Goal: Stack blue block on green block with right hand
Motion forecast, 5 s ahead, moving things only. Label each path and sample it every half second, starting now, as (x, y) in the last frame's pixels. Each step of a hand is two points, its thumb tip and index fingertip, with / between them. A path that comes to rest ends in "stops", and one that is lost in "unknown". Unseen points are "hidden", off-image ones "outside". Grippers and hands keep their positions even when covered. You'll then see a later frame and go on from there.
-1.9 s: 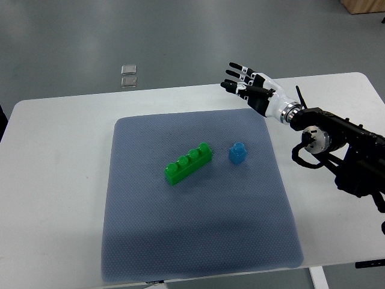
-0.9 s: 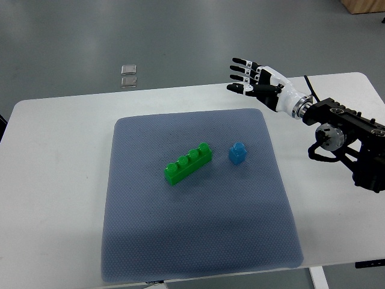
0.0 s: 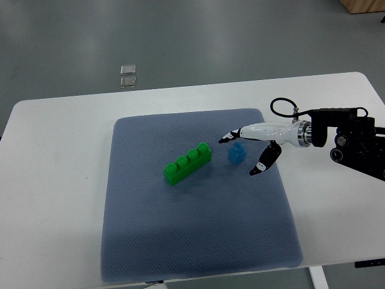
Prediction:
small blue block: (238, 154) (238, 154) (238, 154) (238, 154) (238, 154) (238, 154) (237, 154) (237, 152) (232, 138) (217, 143) (202, 148)
white and black robot hand: (250, 174)/(219, 142) (249, 169)/(218, 138) (246, 165)/(218, 137) (243, 163)/(220, 145) (242, 159)/(226, 149) (244, 157)/(230, 149) (242, 156)/(229, 149) (242, 154)/(228, 147) (237, 141)/(223, 133) (222, 145)/(207, 139) (207, 149)/(192, 144)

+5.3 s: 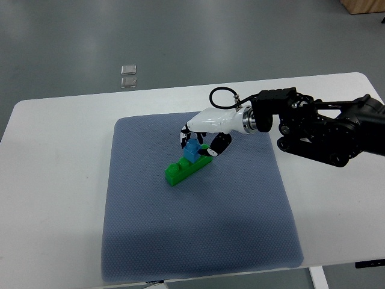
white and black robot hand: (199, 152)/(183, 148) (202, 151)/(186, 147) (201, 154)/(186, 149) (200, 154)/(185, 150) (201, 155)/(186, 150) (204, 158)/(182, 148) (205, 157)/(182, 145) (208, 154)/(184, 142) (210, 145)/(187, 125) (219, 121)/(197, 101) (234, 100)/(216, 99)

